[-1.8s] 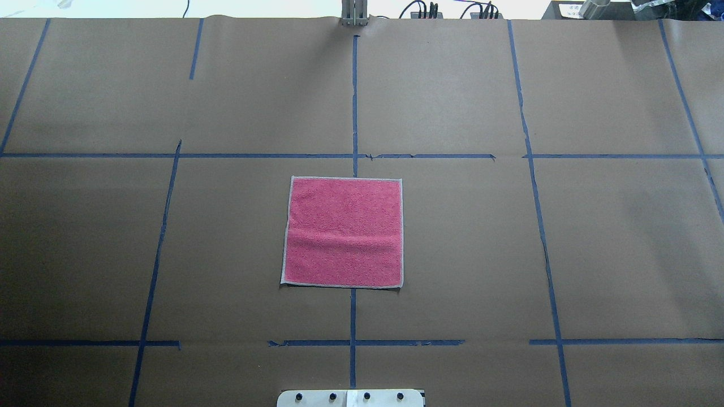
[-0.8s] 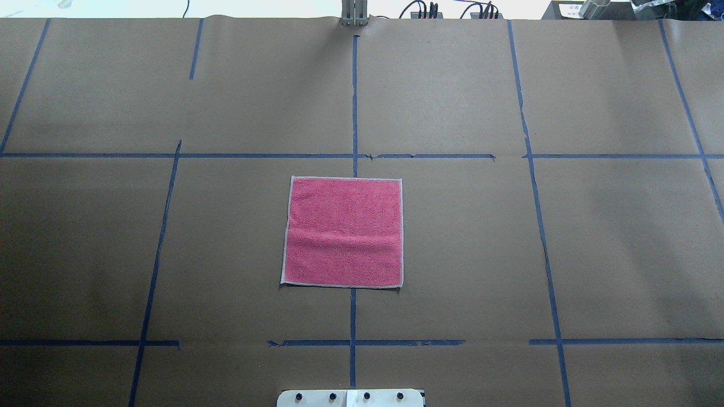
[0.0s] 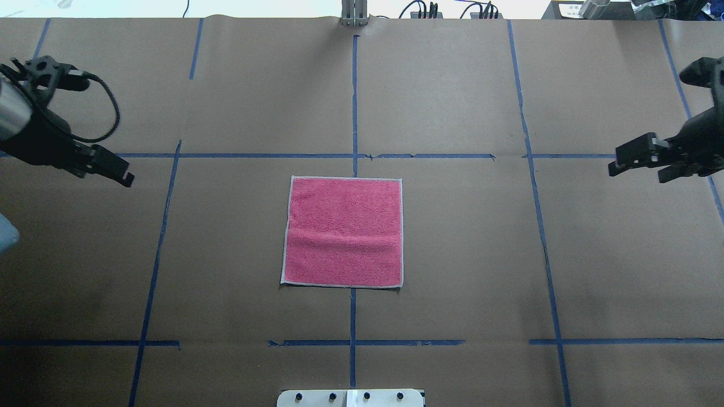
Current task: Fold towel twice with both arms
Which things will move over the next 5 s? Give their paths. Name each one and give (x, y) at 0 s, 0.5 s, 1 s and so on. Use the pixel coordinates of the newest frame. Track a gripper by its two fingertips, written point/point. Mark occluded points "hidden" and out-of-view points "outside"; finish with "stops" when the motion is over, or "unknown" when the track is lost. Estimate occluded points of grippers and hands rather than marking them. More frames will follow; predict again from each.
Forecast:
robot's left gripper: (132, 194)/(178, 199) (214, 250)/(261, 248) (248, 285)/(293, 275) (272, 282)/(302, 271) (275, 281)/(299, 271) (275, 283)/(298, 274) (278, 286)/(296, 279) (282, 286)/(293, 282) (289, 283)/(289, 283) stops
robot's right gripper: (557, 179)/(603, 188) (463, 218)/(508, 234) (407, 254)/(445, 274) (397, 260)/(433, 281) (397, 261)/(433, 282) (397, 261)/(434, 283) (398, 262)/(435, 283) (399, 262)/(435, 283) (397, 267)/(432, 288) (394, 273)/(422, 294) (389, 274)/(406, 290)

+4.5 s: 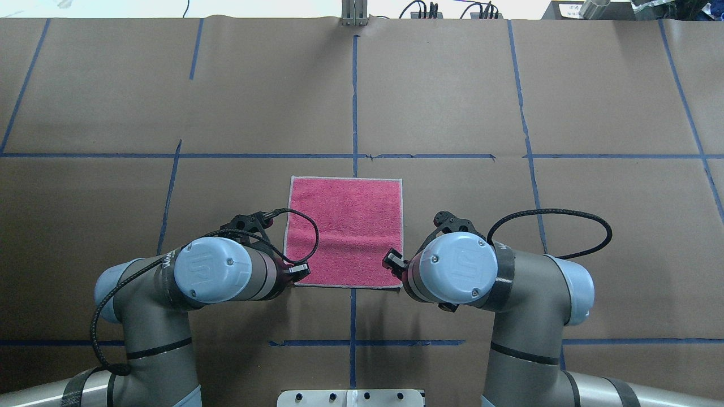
pink and grey towel: (344, 232) (344, 232) (344, 232) (344, 233) (345, 241) (345, 252) (345, 243) (344, 239) (345, 237) stops
robot's left gripper: (290, 282)/(290, 282) (290, 282)/(290, 282) (290, 282)/(290, 282) (290, 282)/(290, 282) (293, 287)/(293, 287) (296, 289)/(296, 288) (289, 261)/(289, 261) (289, 247)/(290, 247) (285, 227)/(291, 225) (256, 192)/(293, 182) (261, 215)/(304, 206)
robot's right gripper: (394, 273)/(422, 294) (389, 274)/(406, 290) (389, 279)/(402, 290) (395, 281)/(395, 281) (401, 278)/(401, 278) (408, 282)/(409, 282) (407, 262)/(408, 262) (398, 229)/(398, 229) (393, 208)/(397, 211) (383, 168)/(411, 187) (415, 152)/(455, 168)

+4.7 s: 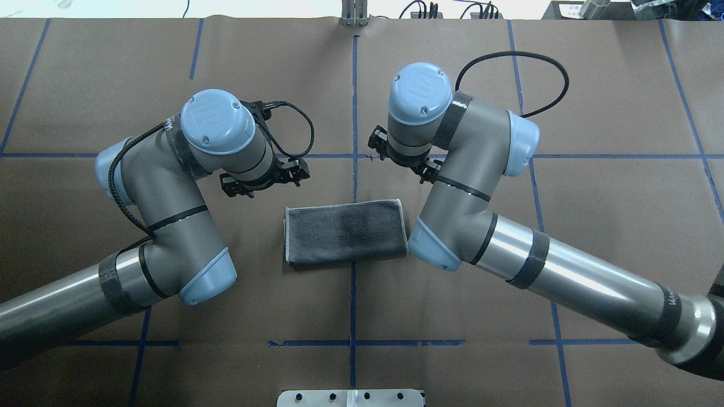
pink and grey towel: (345, 233) (345, 233) (345, 233) (345, 233) (345, 233) (345, 233) (351, 232) (364, 228) hidden hidden (380, 211)
robot's left gripper: (254, 194)/(296, 184) (266, 227)/(307, 217) (278, 252)/(315, 240) (281, 260)/(309, 250) (282, 261)/(307, 252) (286, 261)/(304, 256) (297, 262)/(299, 261) (335, 255)/(335, 254) (385, 233)/(386, 233) (407, 217)/(408, 216) (397, 197)/(403, 195)
robot's right gripper: (387, 160)/(421, 180) (437, 148)/(479, 162) (487, 140)/(531, 149) (493, 141)/(537, 149) (493, 140)/(537, 148) (491, 141)/(535, 149) (490, 142)/(534, 150) (495, 145)/(539, 153) (509, 145)/(553, 151) (516, 145)/(560, 150) (516, 144)/(560, 149)

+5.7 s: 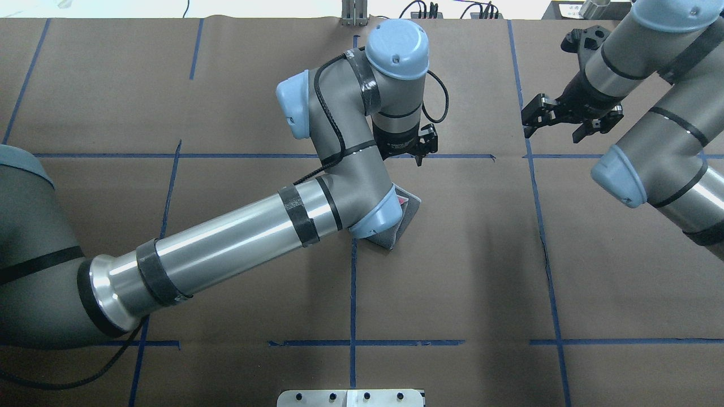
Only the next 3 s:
robot's left gripper: (372, 174)/(414, 165) (294, 149)/(337, 151) (148, 113)/(187, 125) outside/(20, 115) outside outside outside
robot's right gripper: (528, 136)/(572, 140) (605, 126)/(653, 121) outside outside outside stops

